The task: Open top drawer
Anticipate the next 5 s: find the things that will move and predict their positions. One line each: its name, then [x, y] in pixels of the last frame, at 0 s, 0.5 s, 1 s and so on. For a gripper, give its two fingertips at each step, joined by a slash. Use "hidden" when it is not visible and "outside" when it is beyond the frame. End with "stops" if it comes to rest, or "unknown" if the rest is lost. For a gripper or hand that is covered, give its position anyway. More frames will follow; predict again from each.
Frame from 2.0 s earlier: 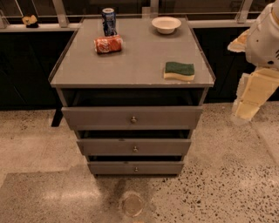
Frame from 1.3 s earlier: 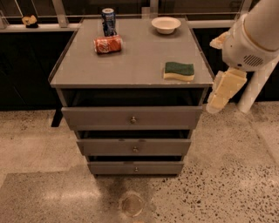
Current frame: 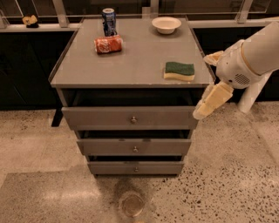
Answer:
robot gripper: [197, 116]/[204, 59] [192, 130]/[206, 75] [185, 142]/[204, 91] [182, 147]/[201, 98] [179, 152]/[198, 105] [177, 155]/[197, 109] [177, 153]/[197, 107] [174, 141]/[190, 98] [172, 137]/[187, 94] [169, 134]/[184, 94] [166, 131]/[181, 95]

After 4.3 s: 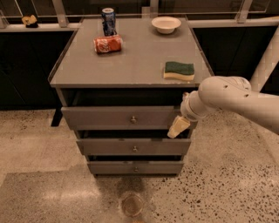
robot gripper: [170, 135]/[185, 94] [167, 132]/[182, 95] [166, 131]/[180, 95] [165, 130]/[180, 96] [167, 123]/[174, 106] [168, 119]/[171, 110] [168, 120]/[171, 110] [168, 120]/[172, 110] [168, 120]/[172, 111] stops

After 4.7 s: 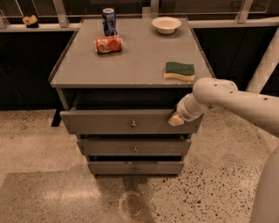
robot gripper: [169, 122]/[173, 112] [169, 122]/[173, 112] [169, 123]/[173, 113] [169, 124]/[173, 113] [169, 124]/[173, 113] [169, 125]/[173, 113] [170, 126]/[174, 114] [170, 126]/[174, 114] stops

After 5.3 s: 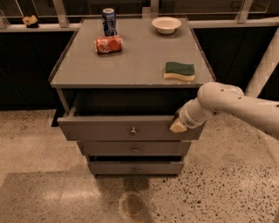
gray top drawer: [132, 108] [132, 108] [132, 108] [132, 109] [132, 110] [132, 111] [132, 112] [132, 113] [132, 113] [131, 115] [131, 115]
robot gripper: [170, 128]/[175, 115] [171, 129]/[176, 116] [171, 130]/[176, 116] [171, 131]/[176, 117] [172, 132]/[176, 117] [172, 133]/[176, 118] [172, 135]/[177, 119] [173, 136]/[177, 120] [173, 136]/[177, 120] [173, 139]/[177, 123] [173, 139]/[177, 124]

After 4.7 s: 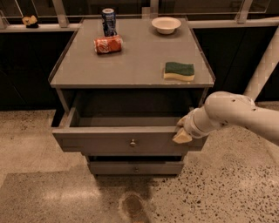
gray top drawer: [131, 115] [131, 115] [131, 115] [131, 116] [131, 117] [131, 118] [131, 119] [131, 119] [131, 121] [131, 122] [131, 123]
robot gripper: [174, 139]/[177, 124] [173, 139]/[177, 124] [173, 140]/[177, 124] [174, 140]/[177, 125] [174, 142]/[177, 127] [174, 144]/[178, 128] [175, 145]/[178, 130] [175, 146]/[178, 130] [175, 148]/[178, 132] [176, 150]/[179, 134] [176, 152]/[179, 135]

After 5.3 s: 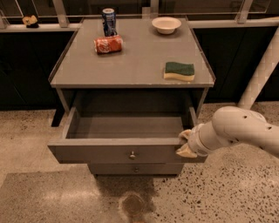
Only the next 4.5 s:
gray top drawer: [130, 124] [130, 125] [130, 125] [130, 126] [130, 127] [130, 128] [130, 128] [130, 130] stops
robot gripper: [177, 152]/[179, 136] [177, 154]/[180, 137] [177, 154]/[180, 138] [177, 155]/[180, 139] [178, 157]/[180, 140] [178, 158]/[181, 141] [178, 159]/[181, 142] [178, 162]/[181, 144] stops

